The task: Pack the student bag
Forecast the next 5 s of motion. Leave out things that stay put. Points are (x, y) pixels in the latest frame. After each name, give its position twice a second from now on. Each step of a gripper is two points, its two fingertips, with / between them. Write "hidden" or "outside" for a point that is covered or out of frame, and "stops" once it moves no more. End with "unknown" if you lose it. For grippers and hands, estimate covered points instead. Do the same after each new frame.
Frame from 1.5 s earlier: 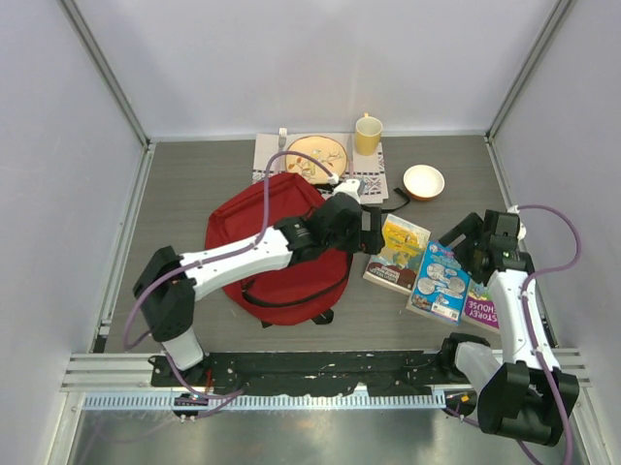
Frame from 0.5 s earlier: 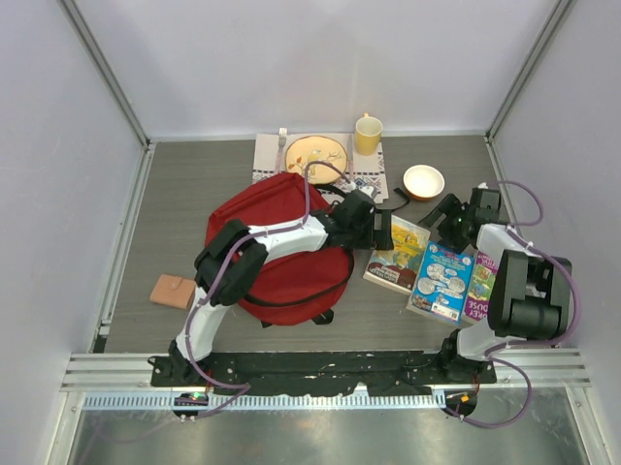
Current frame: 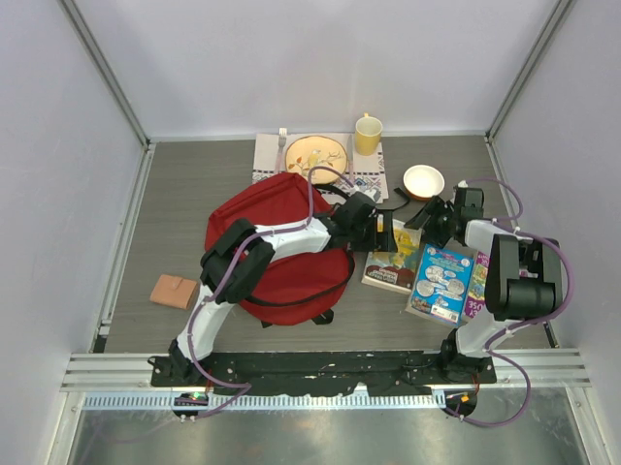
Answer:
yellow illustrated paperback book: (393, 256) (391, 245) (388, 234) (366, 227) (338, 224) (335, 232) (333, 240) (334, 243) (337, 244) (333, 249) (314, 250)
robot's left gripper: (374, 250)/(398, 250) (381, 249)/(385, 249) (383, 238)/(384, 238) (346, 214)/(348, 214) (323, 224)/(324, 224) (319, 239)/(320, 239) (298, 232)/(319, 233) (294, 226)/(318, 226) (313, 219)/(330, 221) (321, 222)/(330, 223) (308, 226)/(311, 226)
robot's right gripper: (405, 226)/(418, 238) (406, 226)/(418, 237) (403, 213)/(419, 230) (394, 206)/(408, 217) (357, 233)/(369, 239) (337, 241)/(344, 245) (339, 243)/(340, 244) (342, 246)/(341, 247) (345, 249)/(342, 250) (343, 251)/(340, 252) (334, 245)/(333, 246)

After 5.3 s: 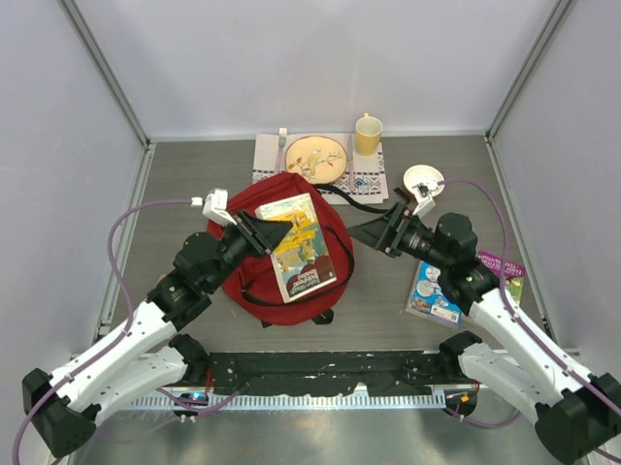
yellow illustrated paperback book: (296, 247) (293, 229) (293, 227) (294, 223) (330, 225) (409, 234) (417, 238) (412, 242) stops
robot's left gripper: (284, 222)/(288, 221) (277, 209)/(281, 206) (275, 207)/(277, 204) (275, 206)/(277, 203) (264, 225)/(285, 215) (284, 263)/(313, 272) (312, 277)/(338, 297) (316, 277)/(333, 291) (321, 280)/(333, 290) (325, 284)/(334, 292) (330, 283)/(330, 283)
robot's right gripper: (348, 230)/(359, 236) (330, 260)/(337, 271) (314, 252)/(319, 263) (312, 240)/(312, 244) (343, 240)/(345, 243) (409, 250)/(414, 254) (415, 255)/(421, 259) (411, 258)/(416, 262) stops

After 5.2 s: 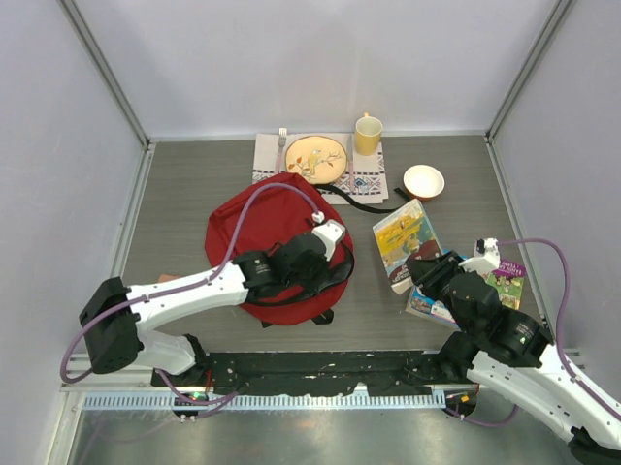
yellow illustrated paperback book: (408, 246) (369, 263) (332, 273) (309, 263) (300, 251) (294, 240) (289, 237) hidden hidden (283, 237) hidden
robot's left gripper: (325, 275)/(325, 275) (308, 232)/(308, 232) (305, 221)/(305, 221) (303, 222)/(303, 222) (306, 227)/(306, 227) (303, 229)/(303, 229) (302, 228)/(302, 228) (305, 229)/(305, 229) (291, 234)/(291, 234) (290, 237)/(290, 237) (289, 239)/(289, 239)
robot's right gripper: (408, 261)/(414, 265) (382, 274)/(386, 277) (342, 283)/(346, 287) (316, 268)/(319, 273) (314, 257)/(317, 261) (304, 243)/(306, 248) (305, 245)/(306, 250) (288, 239)/(289, 244) (285, 247)/(295, 259) (297, 264)/(297, 264) (301, 257)/(310, 263)

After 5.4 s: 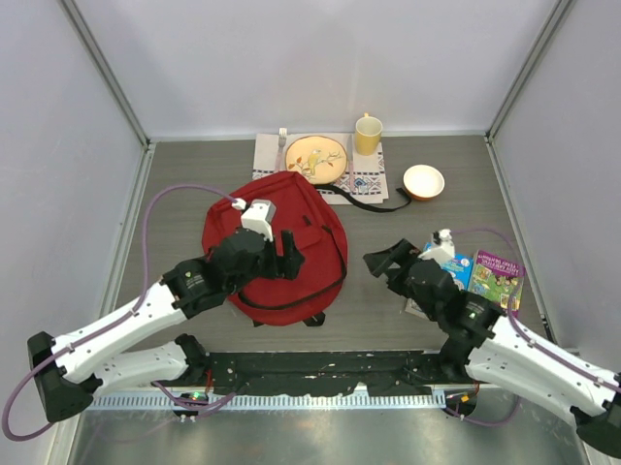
blue paperback book: (441, 285) (441, 285) (441, 285) (422, 281) (408, 280) (401, 281) (402, 279) (401, 276) (396, 265) (392, 254) (386, 247)
robot's left gripper: (277, 253)/(303, 257) (312, 248)/(342, 255) (323, 248)/(352, 256) (328, 252)/(358, 258) (360, 269)/(388, 272) (375, 285)/(395, 287) (383, 282)/(392, 283) (389, 280)/(390, 280) (384, 261)/(384, 261) (369, 260)/(370, 260) (360, 254)/(370, 259)
robot's right gripper: (367, 256)/(386, 270) (441, 253)/(463, 279) (445, 262)/(468, 287) (425, 259)/(446, 282) (411, 263)/(430, 284) (408, 266)/(424, 286) (408, 265)/(424, 285) (407, 263)/(424, 284) (404, 251)/(419, 270) (394, 248)/(404, 261) (393, 244)/(394, 246)

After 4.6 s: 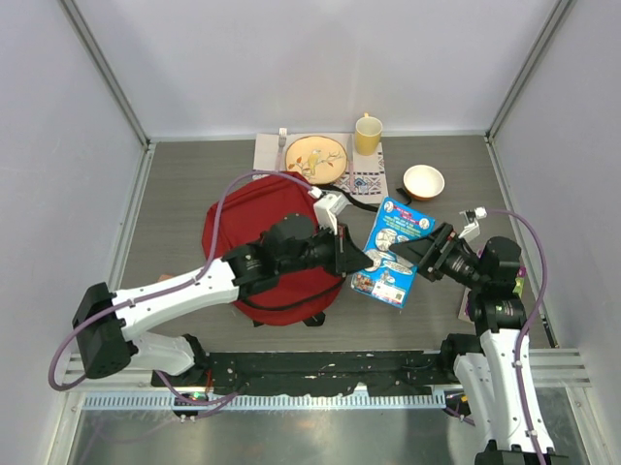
blue paperback book: (393, 252) (383, 245) (360, 245) (328, 253) (320, 257) (320, 261) (293, 253) (274, 244) (282, 240) (323, 239) (394, 238)
robot's left gripper: (371, 261)/(371, 261) (347, 248)/(369, 257) (299, 232)/(326, 237) (282, 234)/(310, 237) (291, 232)/(309, 235) (312, 237)/(316, 239) (275, 234)/(280, 233) (264, 231)/(267, 228) (271, 228)/(273, 225) (270, 235)/(280, 226) (290, 263)/(319, 270)
robot's right gripper: (392, 245)/(399, 257) (393, 240)/(394, 243) (353, 243)/(354, 245) (328, 246)/(327, 248) (324, 250)/(322, 251) (325, 257)/(323, 258) (334, 244)/(343, 252) (313, 270)/(322, 280) (299, 260)/(303, 270) (310, 257)/(311, 260) (393, 256)/(397, 260)

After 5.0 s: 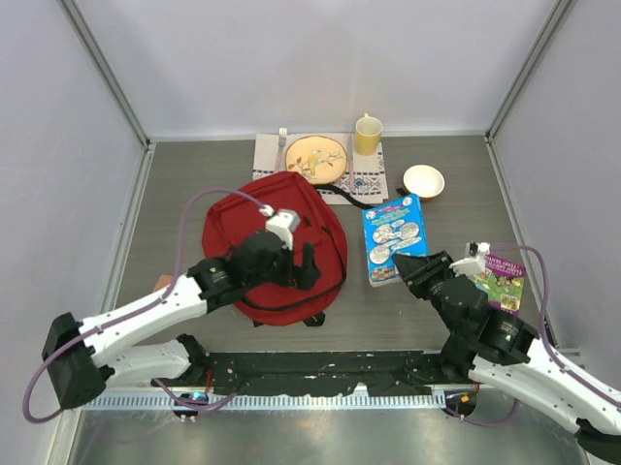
blue paperback book: (396, 239) (402, 246) (408, 254) (405, 255) (381, 259) (351, 268) (315, 281) (301, 258) (287, 235) hidden hidden
robot's left gripper: (291, 264)/(320, 272) (304, 279)/(329, 296) (307, 285)/(325, 298) (317, 290)/(317, 290) (306, 267)/(306, 267) (284, 227)/(284, 227) (292, 228)/(292, 228) (291, 228)/(291, 228) (294, 230)/(294, 230) stops
robot's right gripper: (394, 256)/(397, 260) (408, 269)/(412, 274) (406, 270)/(410, 275) (405, 271)/(409, 276) (401, 272)/(405, 276) (358, 280)/(362, 283) (323, 290)/(327, 294) (290, 268)/(293, 272) (283, 248)/(286, 253) (278, 246)/(286, 255) (286, 259)/(298, 274)

